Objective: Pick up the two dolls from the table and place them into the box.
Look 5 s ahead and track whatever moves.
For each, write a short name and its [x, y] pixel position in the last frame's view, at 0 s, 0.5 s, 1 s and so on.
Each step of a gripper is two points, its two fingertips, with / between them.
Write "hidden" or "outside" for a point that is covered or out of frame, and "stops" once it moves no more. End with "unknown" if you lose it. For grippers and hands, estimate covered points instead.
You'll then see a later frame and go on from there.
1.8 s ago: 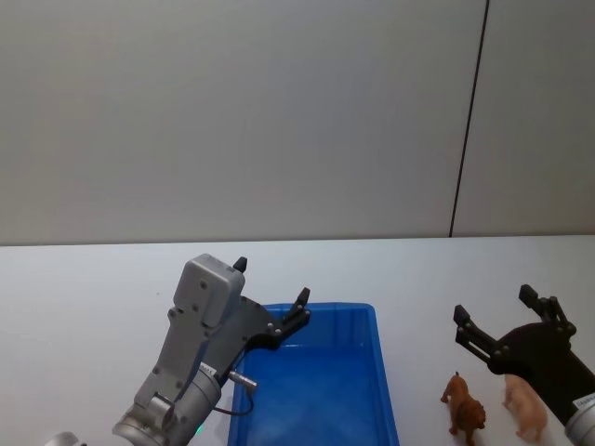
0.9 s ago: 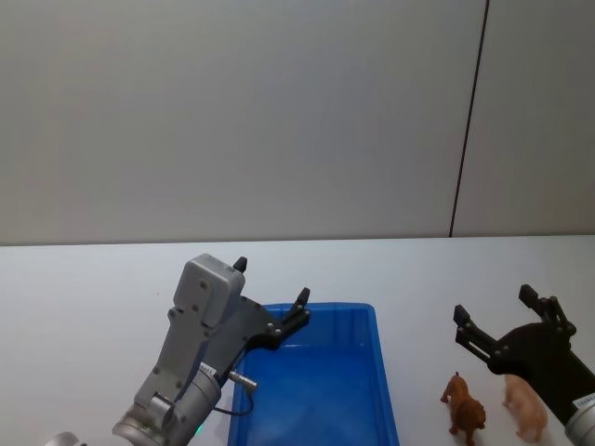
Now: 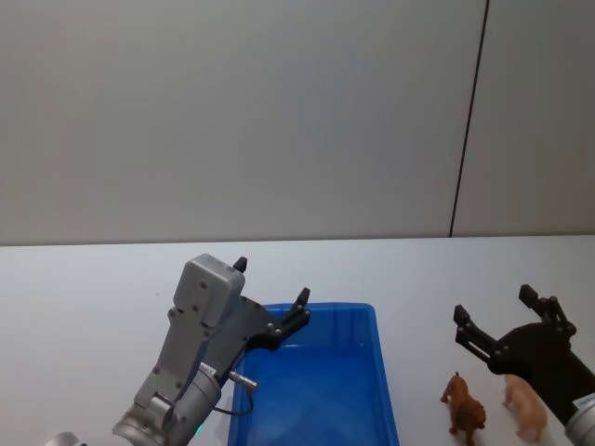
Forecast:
pink toy pig: [525, 403] [525, 403] [525, 403] [525, 403] [525, 403] [525, 403] [525, 403] [523, 390] [488, 376] [431, 360] [373, 345]
robot's right gripper: [458, 311]/[519, 290] [458, 311]/[519, 290] [463, 315]/[524, 296] [475, 323]/[537, 308] [494, 349]/[556, 338] [507, 383]/[568, 374] [511, 398]/[556, 391] [517, 397]/[538, 394] [504, 363]/[526, 359] [460, 333]/[480, 327] [387, 329]/[405, 320]

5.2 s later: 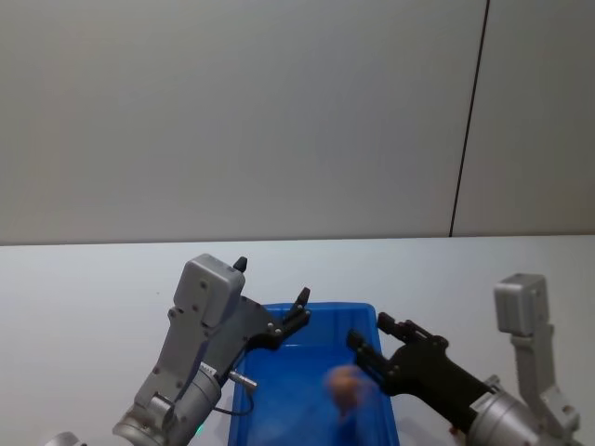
pink toy pig: [349, 388] [314, 425] [318, 426] [318, 426] [318, 426] [318, 426] [318, 426] [318, 426] [318, 426] [322, 431] [313, 441]
brown toy lion: [464, 408] [464, 408] [464, 408] [464, 408] [464, 408] [465, 408] [467, 402] [452, 376] [406, 335] [351, 356] [307, 374]
robot's right gripper: [354, 334]/[379, 320] [321, 341]/[365, 317] [349, 339]/[399, 317] [396, 353]/[451, 333] [429, 379]/[487, 362] [446, 406]/[498, 392] [460, 406]/[487, 399] [447, 376]/[471, 369] [401, 340]/[423, 330] [359, 331]/[391, 315] [350, 334]/[402, 309]

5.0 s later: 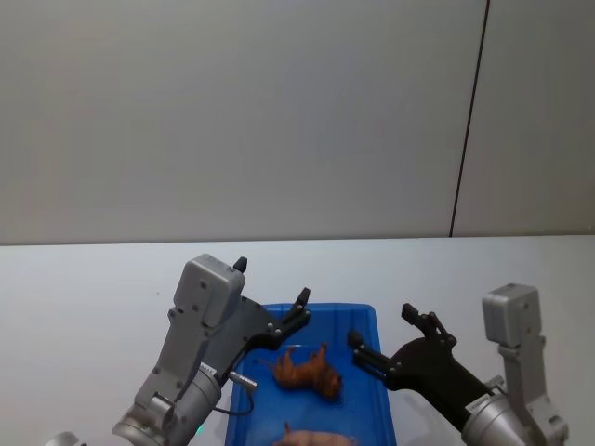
round blue toy: hidden hidden hidden hidden [165, 428] [165, 428] [165, 428] [167, 428] [169, 428] [167, 422] [178, 383]
robot's left gripper: [241, 261]/[301, 291] [242, 261]/[301, 291] [241, 261]/[301, 291] [226, 266]/[287, 293] [182, 294]/[244, 316] [151, 331]/[211, 354] [139, 368]/[198, 392] [143, 400]/[195, 421] [156, 413]/[185, 425] [159, 411]/[173, 417] [170, 377]/[181, 381]
robot's right gripper: [350, 334]/[402, 309] [390, 333]/[446, 314] [422, 337]/[479, 322] [432, 339]/[490, 325] stops

